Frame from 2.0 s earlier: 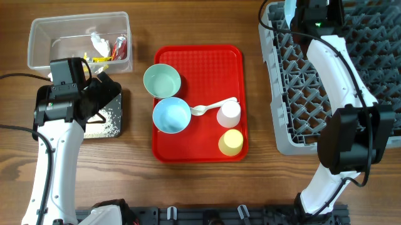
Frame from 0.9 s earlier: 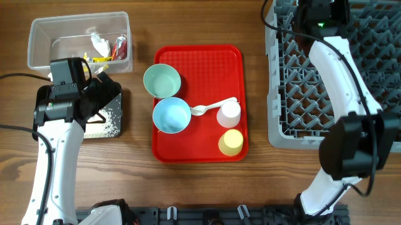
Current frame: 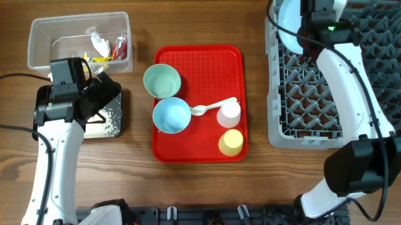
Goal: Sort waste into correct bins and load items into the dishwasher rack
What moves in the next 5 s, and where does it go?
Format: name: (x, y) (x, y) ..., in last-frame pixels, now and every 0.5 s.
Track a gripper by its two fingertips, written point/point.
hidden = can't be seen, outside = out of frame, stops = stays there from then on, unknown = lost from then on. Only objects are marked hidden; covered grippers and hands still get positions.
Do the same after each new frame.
light blue plate: (293, 25) (298, 22) (303, 19) (304, 20) (303, 28) (303, 30) (306, 30) (309, 29) stops
robot's left gripper: (87, 107)/(112, 85) (87, 107)/(112, 85) (87, 108)/(112, 86) (87, 108)/(112, 86) (87, 108)/(112, 86) (87, 108)/(112, 86) (87, 108)/(112, 86) (88, 109)/(112, 87) (88, 111)/(113, 89) (88, 110)/(112, 88) (56, 121)/(75, 93)
robot's right gripper: (335, 27)/(335, 27) (351, 19)/(351, 19) (344, 21)/(344, 21) (341, 23)/(341, 23) (333, 22)/(339, 24) (318, 19)/(339, 24) (251, 18)/(282, 7) (184, 65)/(201, 59) (178, 81)/(189, 80) (161, 87)/(170, 85) (145, 93)/(154, 87)

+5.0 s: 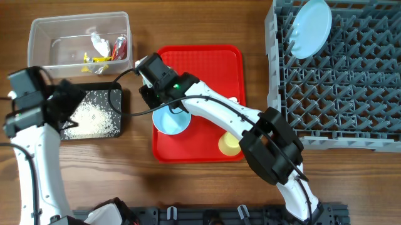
green bowl: hidden hidden (165, 81) (238, 11) (274, 33) (310, 56) (309, 63) (308, 70) (313, 75) (316, 78) (318, 82)
robot's left gripper: (56, 121)/(75, 93) (46, 128)/(62, 98) stops
robot's right gripper: (145, 93)/(154, 87) (147, 93)/(154, 89) (153, 90)/(153, 90) (240, 14)/(240, 14) (319, 42)/(319, 42) (318, 54)/(318, 54) (316, 64)/(316, 64) (312, 71)/(312, 71) (324, 73)/(324, 74) (327, 73)/(329, 80) (350, 45)/(352, 55)

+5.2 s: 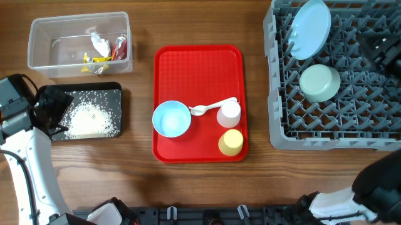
blue bowl: (172, 119) (172, 119) (172, 119) (172, 118) (173, 117) (176, 113) (219, 84) (284, 55) (324, 66) (348, 83) (353, 87)
robot's right gripper: (360, 34)/(364, 44) (308, 39)/(319, 43) (205, 77)/(222, 70) (182, 110)/(196, 102) (185, 108)/(193, 100) (187, 102)/(188, 102) (220, 59)/(220, 59) (308, 53)/(309, 53) (348, 72)/(348, 72) (373, 87)/(373, 88) (380, 99)/(380, 100)

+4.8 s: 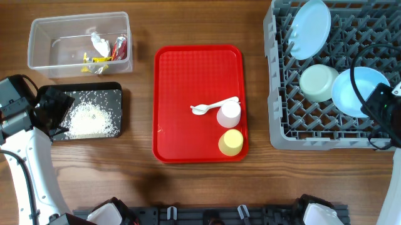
blue bowl: (360, 92) (349, 85) (353, 96) (370, 103) (378, 84) hidden (336, 108) (341, 108) (346, 108) hidden hidden
robot's right gripper: (386, 104)/(387, 104) (357, 82)/(358, 82) (377, 115)/(377, 116) (392, 115)/(392, 115) (387, 73)/(387, 73) (367, 73)/(368, 73) (348, 93)/(348, 92) (355, 97)/(356, 97) (362, 102)/(363, 102) (395, 42)/(395, 42) (384, 11)/(384, 10)

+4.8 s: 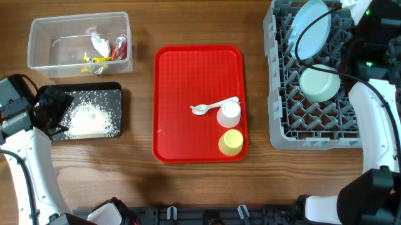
light blue plate: (310, 29) (310, 29) (310, 29) (308, 29) (304, 27) (301, 26) stops
blue bowl: hidden (375, 26) (375, 35) (367, 36) (361, 35) (349, 41) (336, 48) hidden hidden hidden hidden
robot's left gripper: (48, 129)/(65, 99) (48, 129)/(65, 99) (48, 129)/(65, 99) (48, 129)/(65, 99) (48, 129)/(65, 99) (48, 129)/(65, 99) (48, 129)/(65, 99) (48, 129)/(65, 99) (48, 129)/(65, 100) (55, 133)/(72, 104) (61, 130)/(76, 102)
robot's right gripper: (395, 10)/(395, 10) (398, 17)/(399, 17) (384, 24)/(384, 24) (375, 23)/(375, 23) (362, 27)/(366, 23) (342, 32)/(353, 23) (363, 5)/outside (332, 9)/outside (293, 29)/(330, 21) (302, 44)/(339, 47) (276, 55)/(300, 55)

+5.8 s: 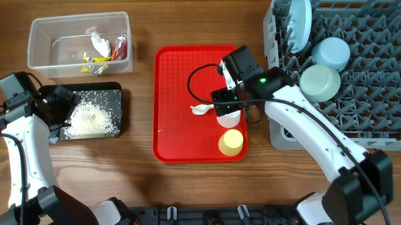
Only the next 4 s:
pale pink cup: (229, 114) (229, 114) (229, 114) (230, 115) (234, 113) (257, 91) (292, 89) (329, 92) (365, 96)
robot's right gripper: (215, 105)/(240, 97) (221, 114)/(244, 108) (220, 114)/(243, 107) (221, 114)/(240, 109) (225, 115)/(243, 110) (244, 88)/(266, 83) (341, 84)/(365, 92) (366, 89)/(385, 103) (365, 86)/(382, 99)

